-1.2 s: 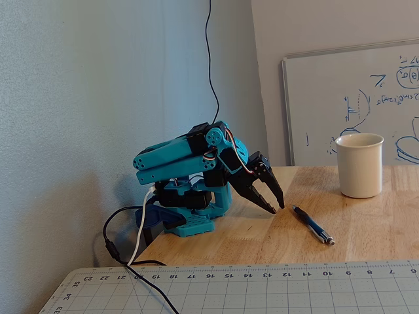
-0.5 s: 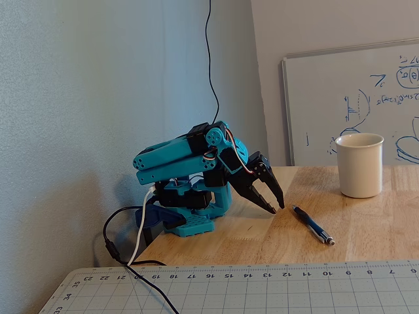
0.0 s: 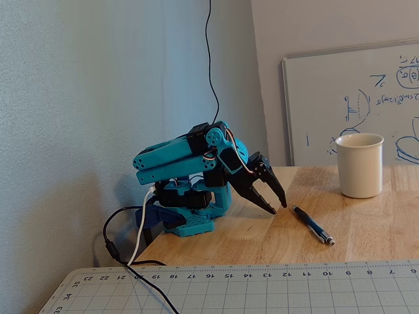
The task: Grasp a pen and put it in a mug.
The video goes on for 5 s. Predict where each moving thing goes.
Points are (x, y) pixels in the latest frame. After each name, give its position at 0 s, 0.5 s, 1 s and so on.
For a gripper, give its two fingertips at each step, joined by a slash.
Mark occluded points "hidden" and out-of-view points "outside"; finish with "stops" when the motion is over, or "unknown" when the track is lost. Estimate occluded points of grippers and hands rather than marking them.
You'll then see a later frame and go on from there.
blue pen: (314, 225) (314, 225) (314, 225) (314, 225) (314, 225) (314, 225) (314, 225) (322, 225) (339, 189) (357, 129) (371, 87)
black robot gripper: (275, 213)/(285, 207) (274, 200)/(290, 191) (299, 191)/(320, 184) (309, 204)/(336, 199) (304, 212)/(334, 208) (298, 223)/(328, 222) (301, 225)/(325, 224) (316, 227)/(328, 225) (337, 192)/(342, 189) (358, 131)/(359, 128) (376, 88)/(373, 84)

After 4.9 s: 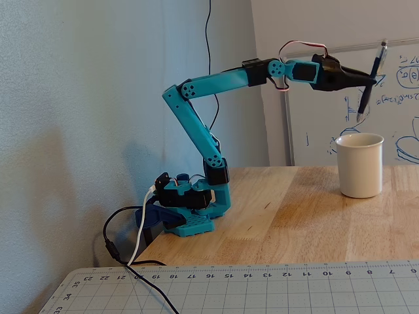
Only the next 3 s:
blue pen: (372, 81) (370, 109) (375, 126) (348, 155) (354, 154) stops
black robot gripper: (376, 83)/(373, 78) (375, 110)/(372, 106) (381, 122)/(378, 118) (361, 120)/(357, 113) (344, 120)/(341, 116) (329, 147)/(329, 140) (297, 193)/(300, 188)

